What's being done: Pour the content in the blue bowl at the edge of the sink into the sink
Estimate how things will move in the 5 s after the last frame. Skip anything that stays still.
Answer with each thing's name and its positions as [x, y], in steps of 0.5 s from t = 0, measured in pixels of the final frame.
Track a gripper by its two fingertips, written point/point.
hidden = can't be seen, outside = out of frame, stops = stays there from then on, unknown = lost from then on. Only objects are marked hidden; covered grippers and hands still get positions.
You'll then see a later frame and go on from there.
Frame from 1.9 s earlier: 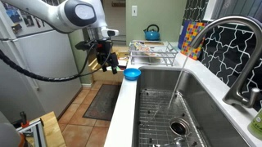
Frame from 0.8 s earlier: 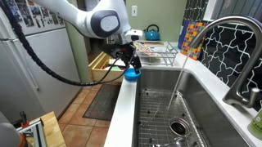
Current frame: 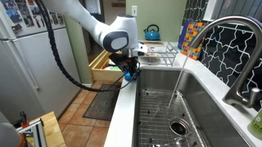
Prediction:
blue bowl: [132, 74] [136, 75] [142, 75] [150, 75] [154, 73] [165, 73] [170, 69] [174, 65] [178, 62] [181, 62] [182, 65]
gripper: [135, 80]/[132, 77] [137, 78]/[137, 78] [151, 72]/[150, 72] [159, 69]/[159, 69] [162, 66]/[161, 67] [168, 64]/[167, 65] [174, 54]/[174, 55] [175, 53]/[175, 54] [176, 52]/[176, 53] [178, 52]/[178, 53] [179, 55]/[179, 56]

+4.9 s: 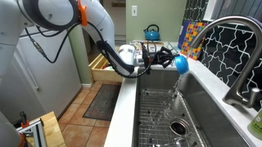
blue bowl: [182, 65] [182, 65] [181, 66] [180, 66] [177, 69] [177, 71] [176, 73] [174, 74] [171, 76] [167, 76] [162, 74]
gripper: [179, 55]/[179, 55] [180, 54]/[180, 55] [179, 56]/[179, 57] [179, 56]/[179, 57] [177, 60]/[177, 61] [171, 69]/[171, 70] [175, 69]/[174, 70] [178, 65]/[178, 66] [179, 65]/[179, 66] [168, 70]/[168, 70] [163, 64]/[162, 64]

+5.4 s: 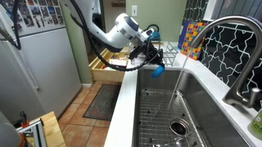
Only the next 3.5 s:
blue bowl: [158, 71] [149, 70] [136, 68] [134, 68] [133, 70] stops
gripper: [164, 66]/[163, 66] [156, 67]/[156, 67] [143, 67]/[142, 67] [143, 69]/[143, 69] [140, 70]/[139, 70] [138, 74]/[138, 73] [142, 74]/[135, 70] [148, 64]/[137, 60]

